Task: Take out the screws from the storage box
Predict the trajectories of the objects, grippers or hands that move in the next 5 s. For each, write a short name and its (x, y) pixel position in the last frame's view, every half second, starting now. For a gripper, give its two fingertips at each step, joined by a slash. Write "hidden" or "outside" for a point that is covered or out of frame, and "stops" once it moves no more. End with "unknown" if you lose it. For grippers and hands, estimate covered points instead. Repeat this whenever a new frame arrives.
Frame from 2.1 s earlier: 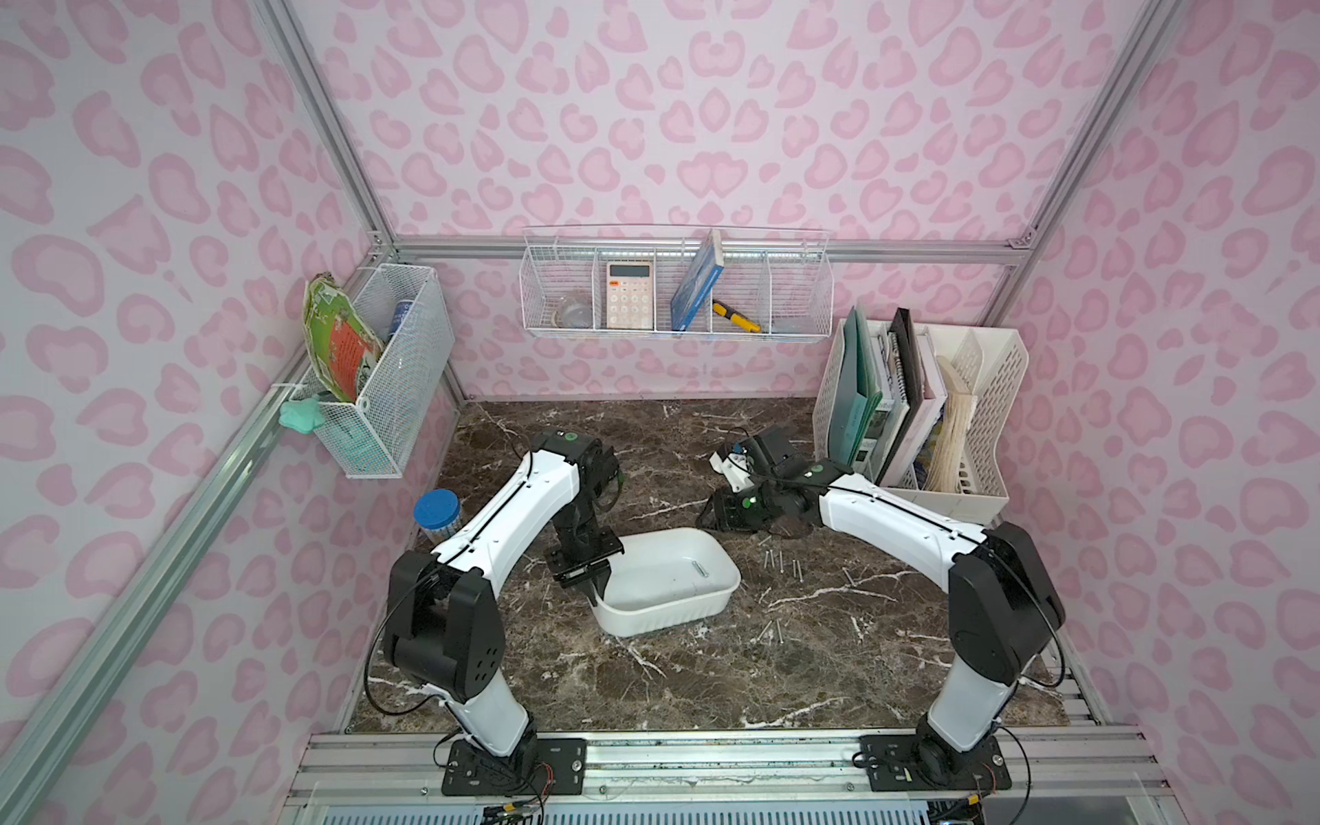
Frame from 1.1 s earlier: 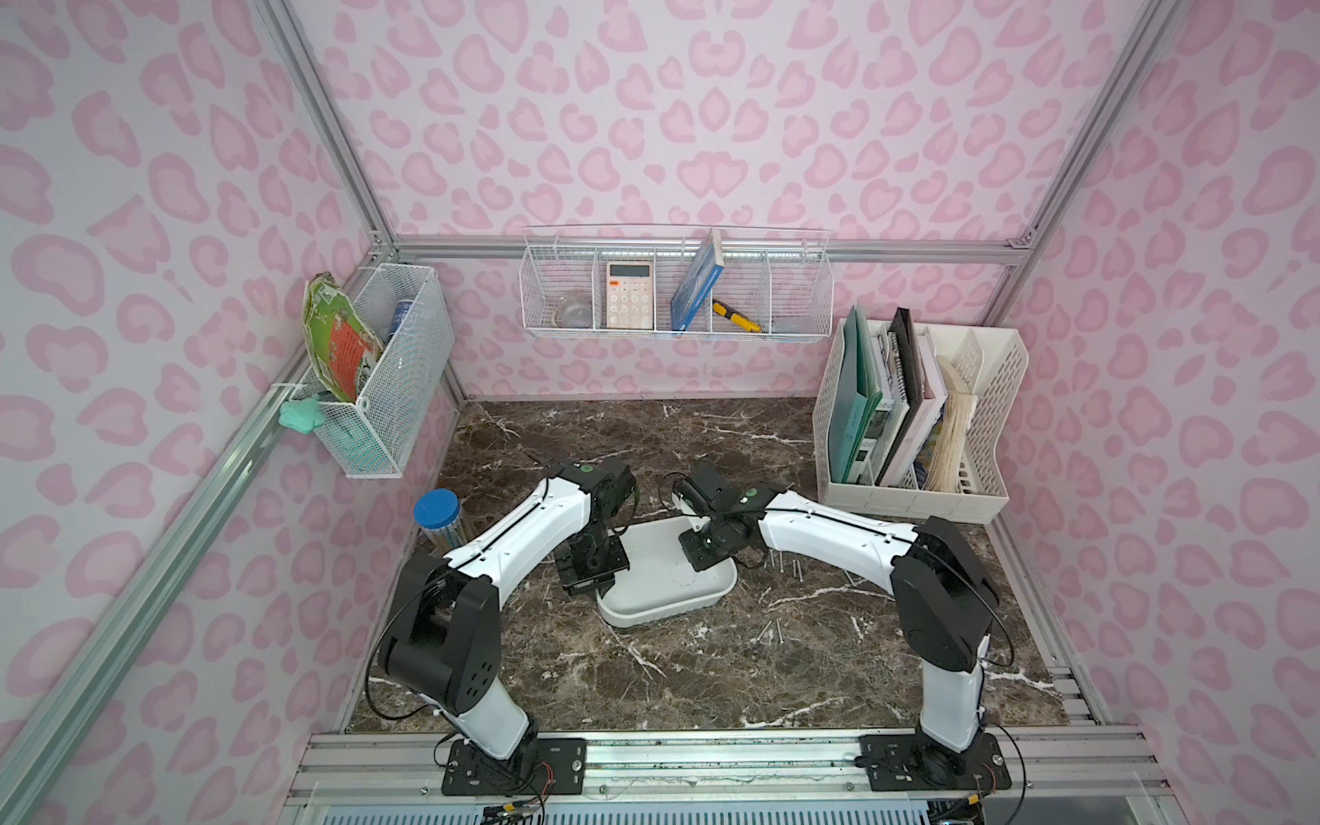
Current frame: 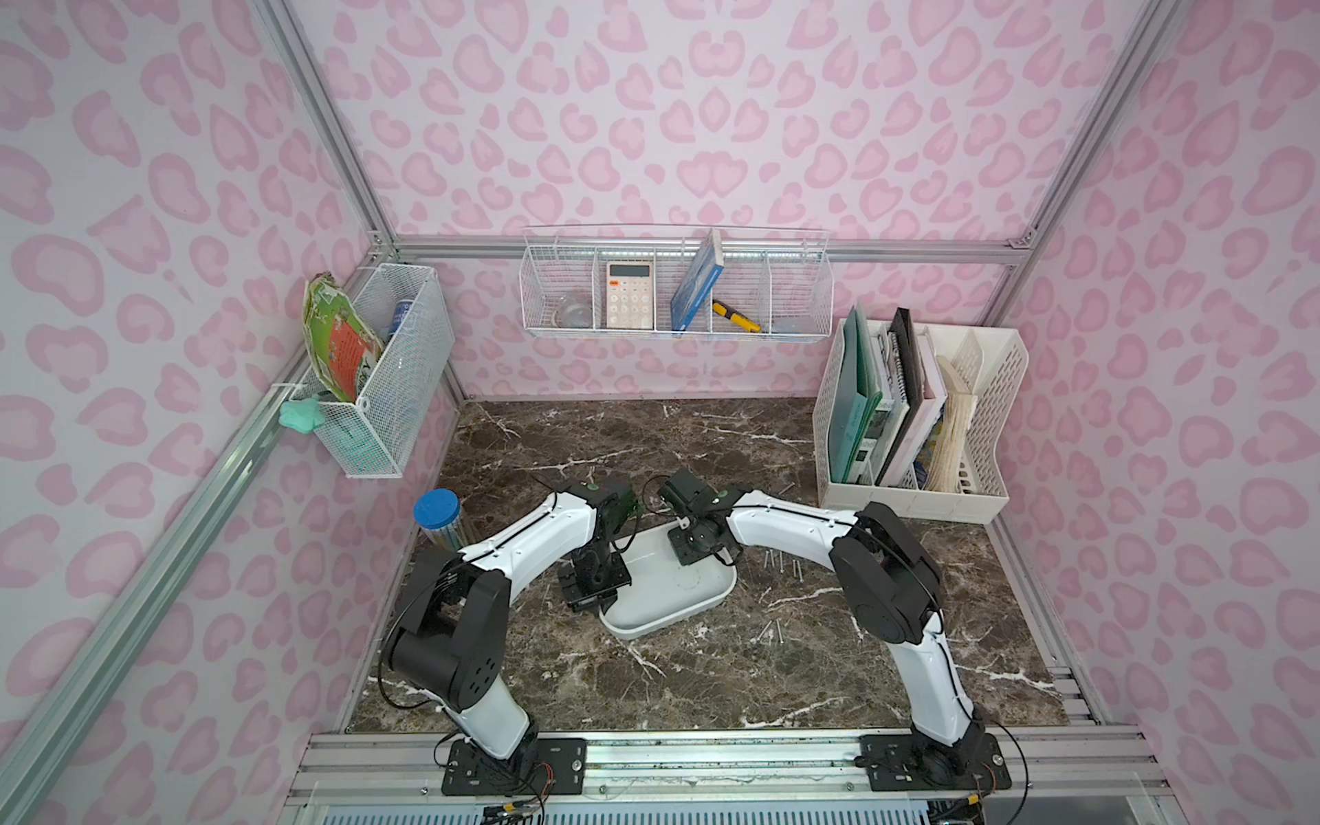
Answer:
robot's left gripper: (598, 615)/(602, 614) (592, 618)/(607, 612) (587, 611)/(614, 597) (582, 609)/(608, 593) (584, 609)/(609, 594) (585, 614)/(610, 599) (582, 612)/(610, 595) stops
robot's right gripper: (688, 555)/(697, 552) (689, 560)/(692, 558) (688, 557)/(691, 555) (697, 562)/(698, 561) (700, 567)/(705, 564) (699, 563)/(701, 563) (694, 548)/(695, 548) (700, 535)/(701, 534) (757, 536)/(759, 535) (768, 564)/(769, 564) (758, 556)/(768, 554)

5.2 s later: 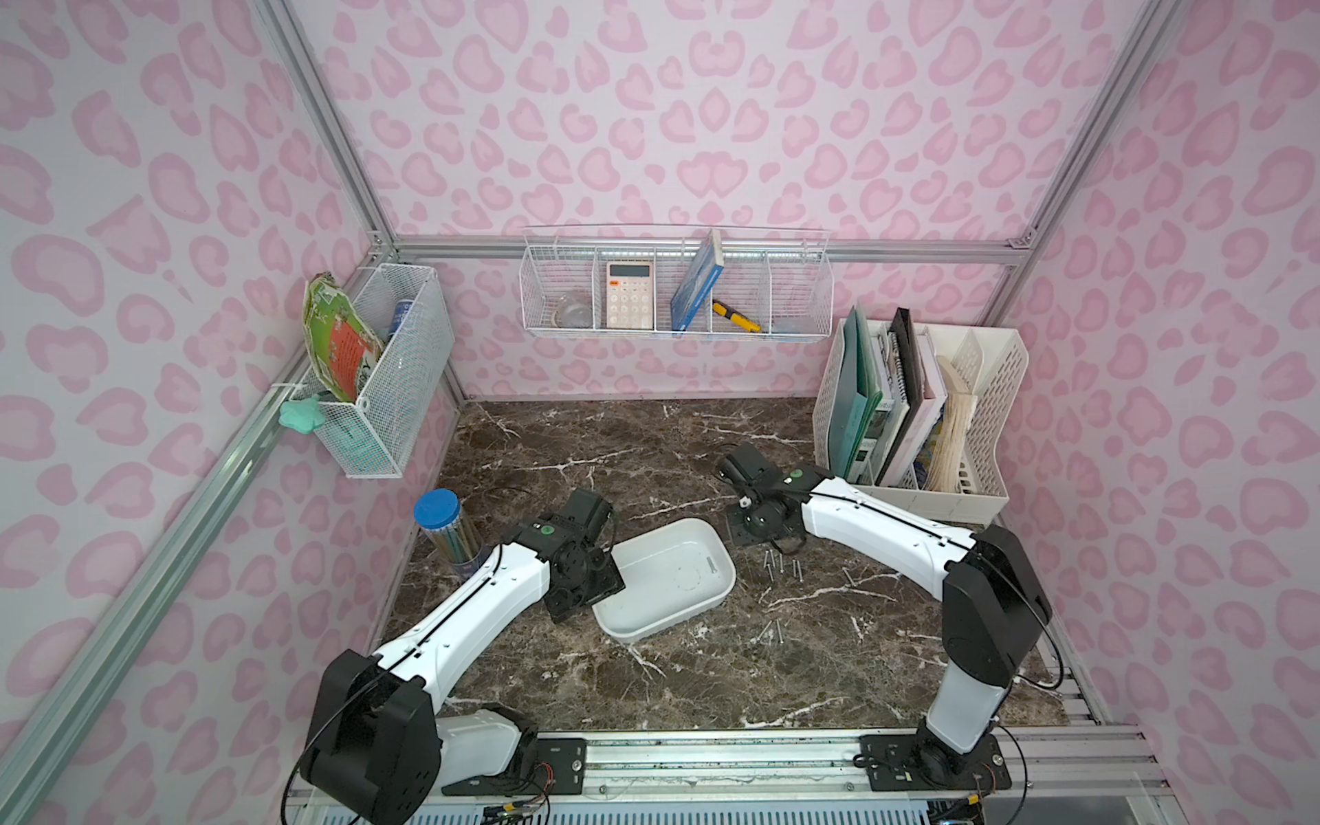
small metal screw: (712, 563) (712, 563) hidden hidden hidden hidden hidden hidden (767, 573) stops
robot's left gripper: (576, 608)/(614, 588) (574, 611)/(613, 590) (575, 613)/(614, 592) (576, 615)/(614, 594) (575, 610)/(613, 589) (570, 587)/(610, 566) (566, 573)/(607, 556) (571, 561)/(622, 541) (536, 515)/(594, 503) (489, 494)/(544, 479) (480, 531)/(530, 513)
robot's right gripper: (740, 531)/(752, 529) (699, 555)/(713, 549) (705, 566)/(718, 560) (713, 571)/(717, 570) (701, 554)/(703, 553) (728, 533)/(730, 532) (784, 568)/(786, 568) (784, 581)/(791, 580) (782, 529)/(795, 528) (860, 512)/(915, 518) (901, 521)/(955, 535)

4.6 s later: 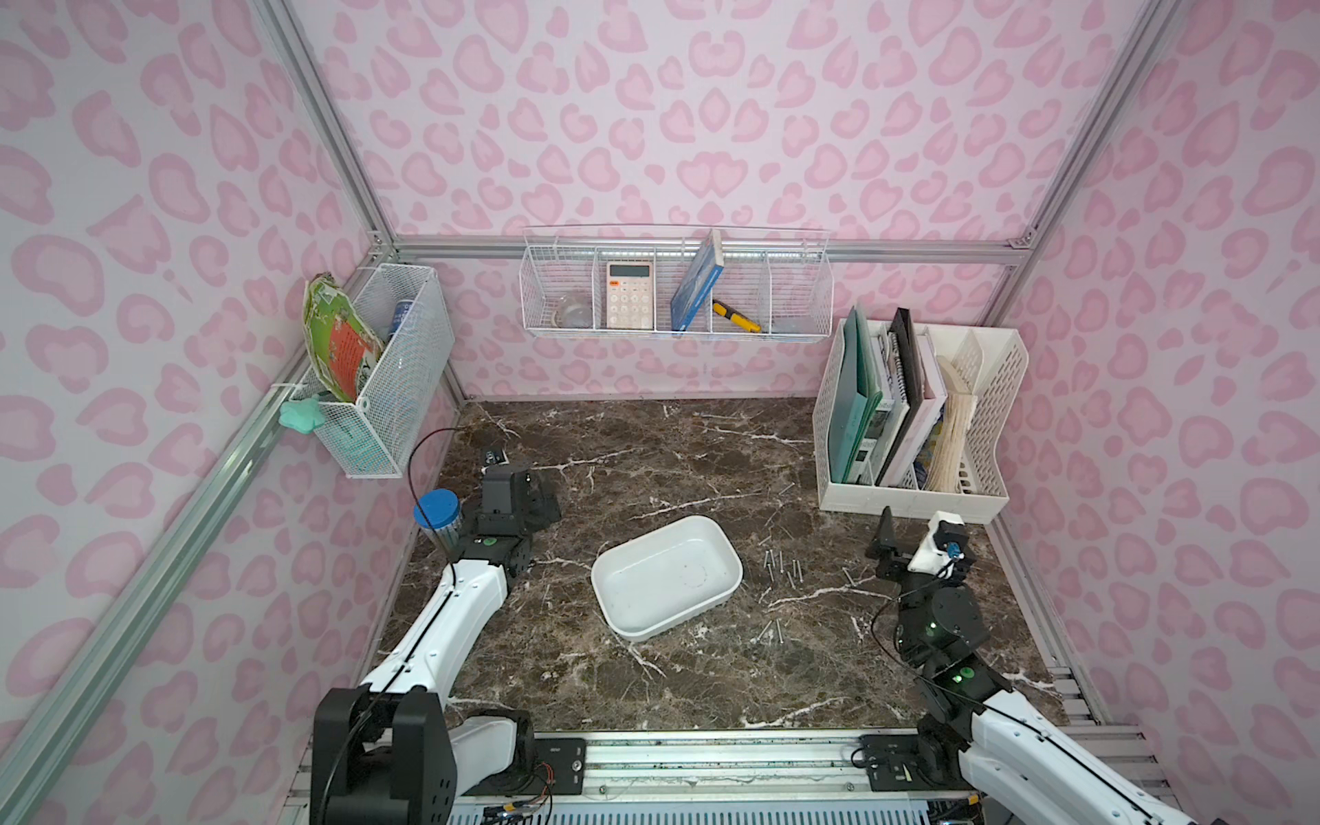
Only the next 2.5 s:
robot's left gripper: (486, 507)/(540, 491) (483, 538)/(532, 520) (487, 529)/(536, 514) (492, 515)/(540, 501) stops

